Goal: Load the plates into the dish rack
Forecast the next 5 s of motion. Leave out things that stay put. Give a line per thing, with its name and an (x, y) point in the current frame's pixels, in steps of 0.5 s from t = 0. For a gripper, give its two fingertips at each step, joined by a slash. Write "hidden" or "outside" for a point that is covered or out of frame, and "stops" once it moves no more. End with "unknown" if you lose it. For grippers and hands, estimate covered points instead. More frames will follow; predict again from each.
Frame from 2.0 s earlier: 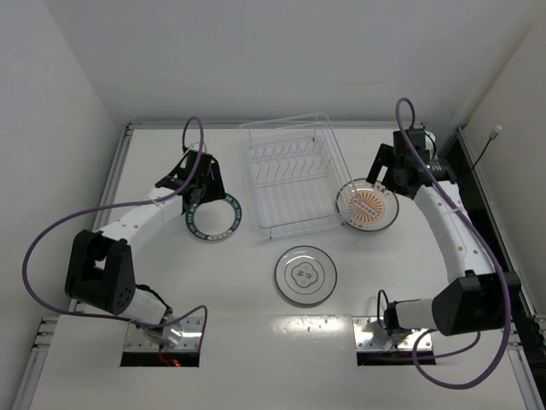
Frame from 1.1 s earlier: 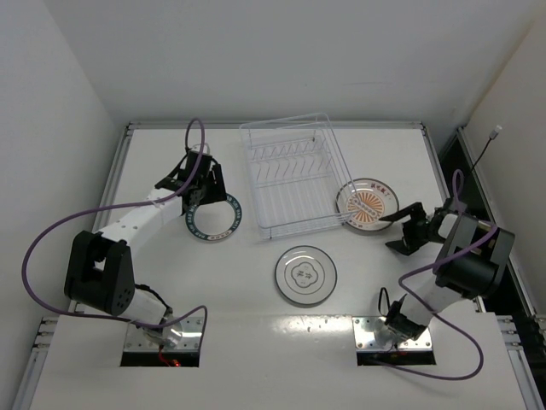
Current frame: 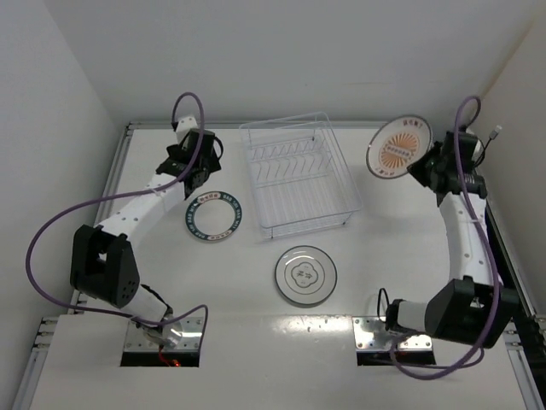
orange sunburst plate: (399, 147) (356, 122) (327, 136) (323, 141) stops
robot's left gripper: (192, 167)/(209, 161) (201, 176)/(218, 173) (200, 174)/(218, 170) (199, 172)/(216, 169) (192, 173)/(211, 168) stops
robot's right gripper: (409, 167)/(409, 167) (364, 135)/(364, 135) (342, 135)/(342, 135) (326, 145)/(337, 145) (342, 195)/(365, 200) (329, 253)/(347, 263) (320, 269)/(335, 278) (325, 272)/(326, 273) (323, 273)/(333, 278) (320, 276)/(328, 283) (318, 284)/(318, 284)

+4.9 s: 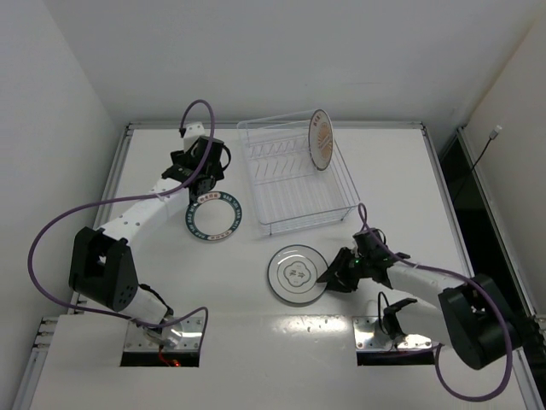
white plate with thin black rim: (298, 274) (297, 268) (327, 210) hidden hidden hidden (312, 143) stops
robot's left gripper: (191, 175)/(210, 170) (191, 174)/(210, 169) (189, 174)/(208, 169) (185, 173)/(204, 167) (185, 173)/(204, 167) (185, 173)/(204, 168) (186, 178)/(206, 173) (175, 188)/(198, 180) (172, 212)/(192, 202) (181, 207)/(201, 197) (177, 208)/(198, 198)
robot's right gripper: (318, 282)/(322, 286) (319, 277)/(319, 277) (350, 227)/(350, 227) (347, 132)/(347, 132) (320, 125)/(320, 125) (323, 130)/(323, 130) (321, 143)/(322, 142) (310, 140)/(325, 138) (318, 125)/(337, 123) (322, 130)/(341, 129) (325, 137)/(344, 136)

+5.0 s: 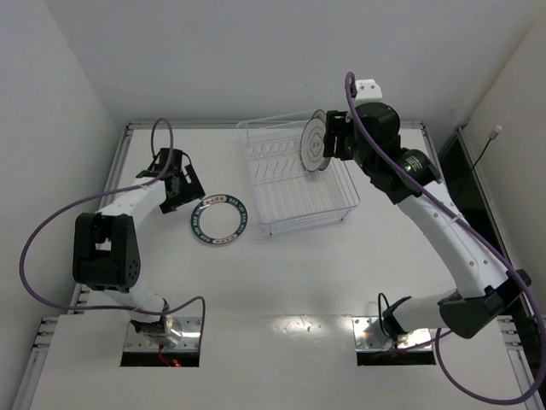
green-rimmed plate: (219, 220) (219, 220) (236, 211) (225, 201) (205, 183) (214, 165) (240, 171) (251, 176) (282, 145) (305, 141) (307, 141)
robot's left gripper: (179, 207)/(200, 198) (191, 221)/(209, 214) (215, 213)/(215, 213) (200, 200)/(201, 200) (182, 183)/(182, 183) (189, 164)/(189, 164) (210, 171)/(210, 171) (223, 179)/(224, 179) (196, 182)/(206, 178) (182, 187)/(192, 182) (182, 188)/(193, 183)
robot's right gripper: (325, 137)/(345, 136) (329, 136)/(350, 135) (331, 132)/(353, 130) (331, 136)/(353, 135) (313, 163)/(333, 159) (274, 197)/(288, 194) (259, 192)/(270, 191) (262, 194)/(263, 194) (310, 127)/(310, 127) (314, 155)/(315, 155) (318, 145)/(319, 145)

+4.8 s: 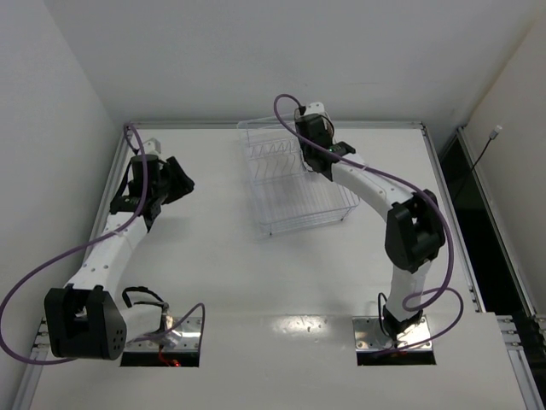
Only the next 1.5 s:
robot's left gripper: (182, 188)/(192, 182) (182, 188)/(193, 183) (184, 190)/(195, 185) (198, 189)/(208, 185)
robot's right gripper: (316, 148)/(316, 148) (315, 147)/(315, 147) (309, 148)/(319, 147) (318, 146)/(341, 145)

